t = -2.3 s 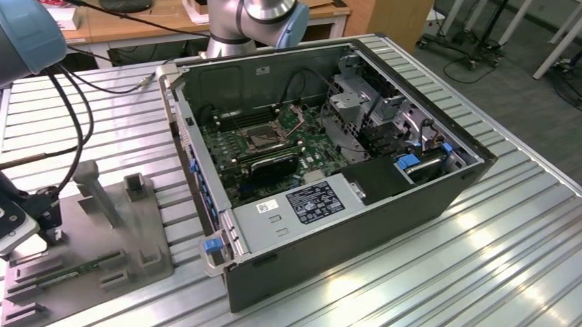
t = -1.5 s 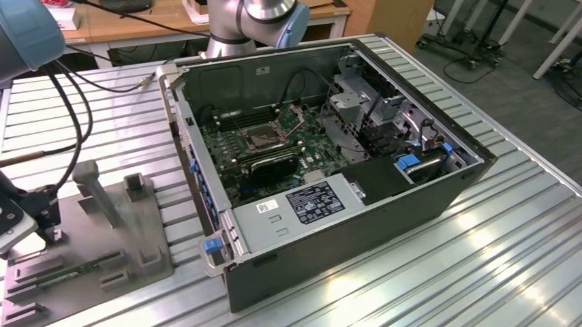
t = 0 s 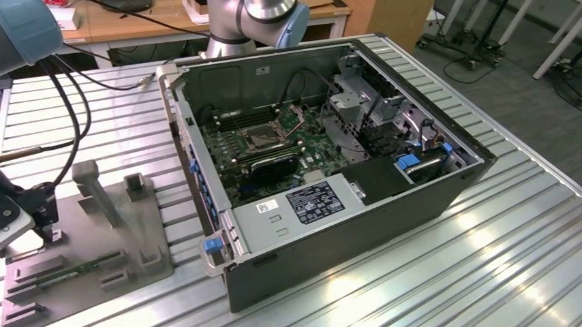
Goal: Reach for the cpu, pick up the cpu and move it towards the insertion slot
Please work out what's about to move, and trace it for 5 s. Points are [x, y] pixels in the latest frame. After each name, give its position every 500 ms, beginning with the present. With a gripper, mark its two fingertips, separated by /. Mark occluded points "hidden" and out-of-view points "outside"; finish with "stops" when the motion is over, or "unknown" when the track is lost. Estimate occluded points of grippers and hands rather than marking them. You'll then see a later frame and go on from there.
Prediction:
silver square CPU: [24, 241] [23, 240] [22, 240] [22, 240] [21, 239] [19, 237] [17, 235] [16, 234] stops
gripper: [49, 237]/[11, 250] [48, 236]/[10, 249] [48, 236]/[10, 249] [48, 236]/[10, 248] [46, 235]/[8, 247] [45, 233]/[6, 246] [44, 232]/[4, 245] [42, 231]/[3, 243] stops

